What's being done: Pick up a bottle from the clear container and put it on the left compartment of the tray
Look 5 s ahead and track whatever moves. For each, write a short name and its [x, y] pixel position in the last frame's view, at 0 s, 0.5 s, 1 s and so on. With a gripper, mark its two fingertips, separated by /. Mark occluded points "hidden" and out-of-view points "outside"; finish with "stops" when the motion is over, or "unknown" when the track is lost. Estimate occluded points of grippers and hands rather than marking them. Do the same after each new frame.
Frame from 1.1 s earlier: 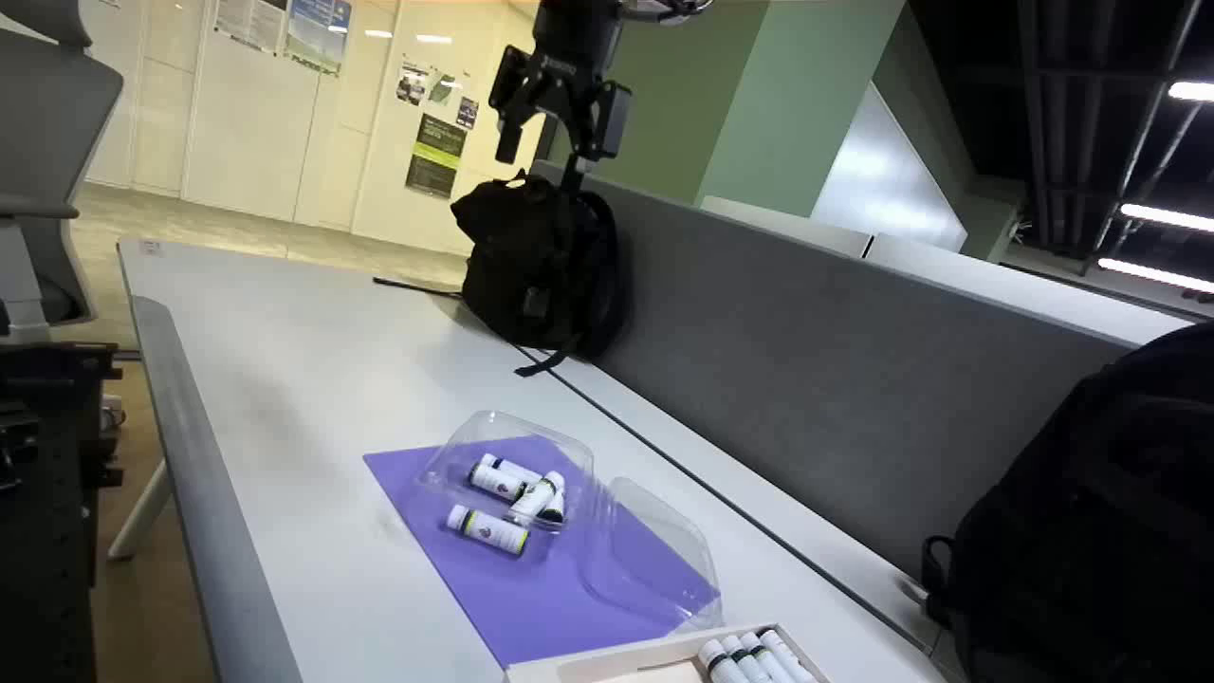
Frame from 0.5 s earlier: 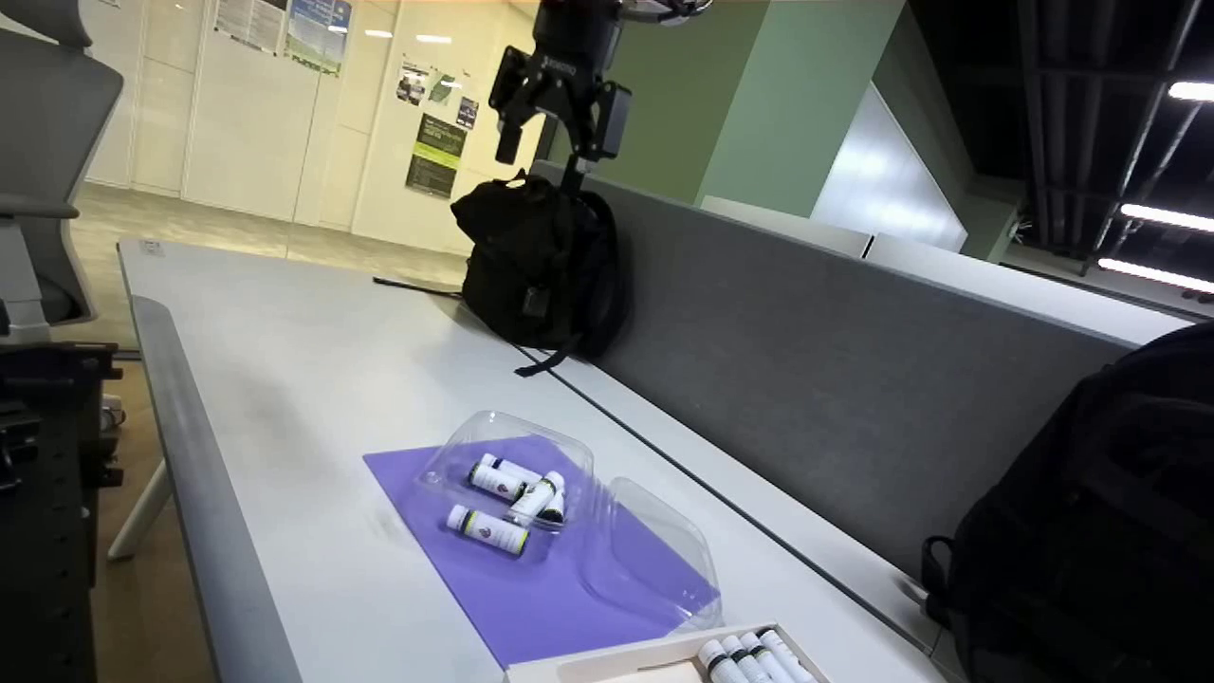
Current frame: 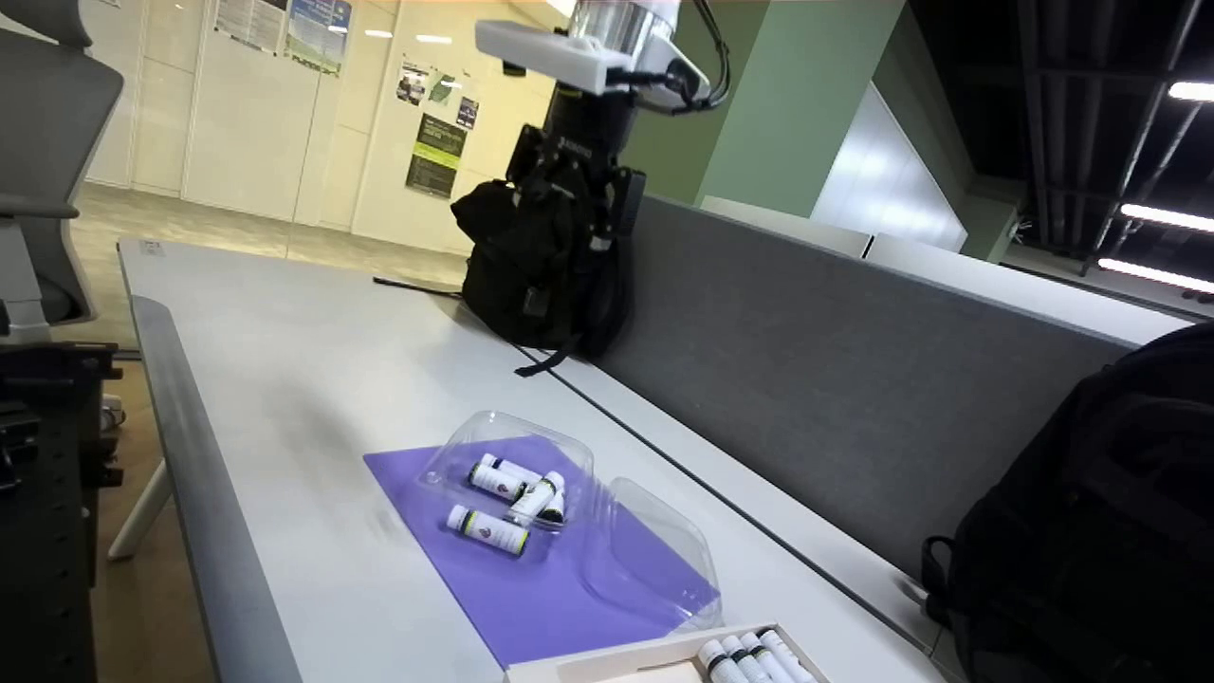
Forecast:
small white bottle with green band: [535, 499] [535, 499] [535, 499] [535, 499] [535, 499] [535, 499] [530, 497] [520, 492] [520, 477] [547, 468] [599, 495]
gripper: [582, 269]/[523, 235] [577, 390]/[515, 349] [560, 444]/[497, 400] [563, 447]/[500, 404] [554, 471]/[487, 433] [551, 491]/[482, 454] [552, 506]/[492, 473] [533, 508]/[510, 494] [519, 475]/[499, 463] [583, 475]/[554, 468] [646, 489]/[615, 485]

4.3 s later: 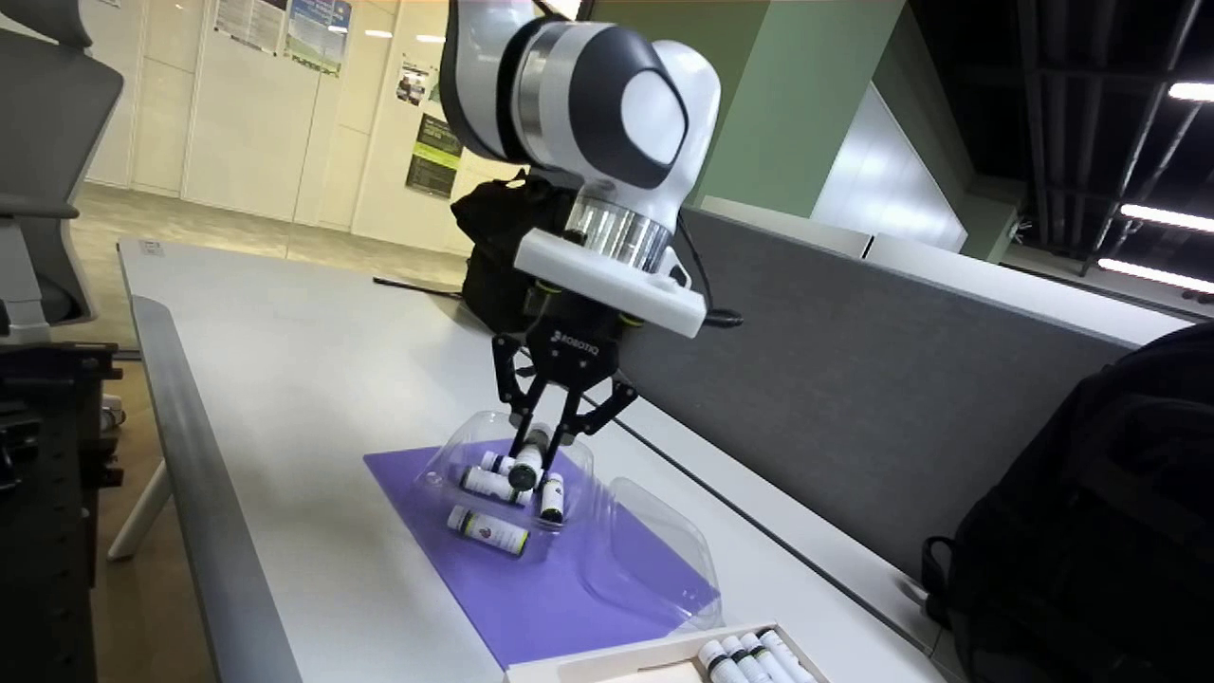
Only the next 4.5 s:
small white bottle with green band: [529, 459] [581, 486] [634, 513] [695, 597] [723, 657] [728, 681] hidden hidden hidden hidden
gripper: [546, 464]/[520, 455] [649, 492]/[616, 488] [649, 494]/[617, 491] [707, 579]/[674, 581] [741, 661]/[711, 669] [740, 675]/outside [724, 681]/outside outside outside outside

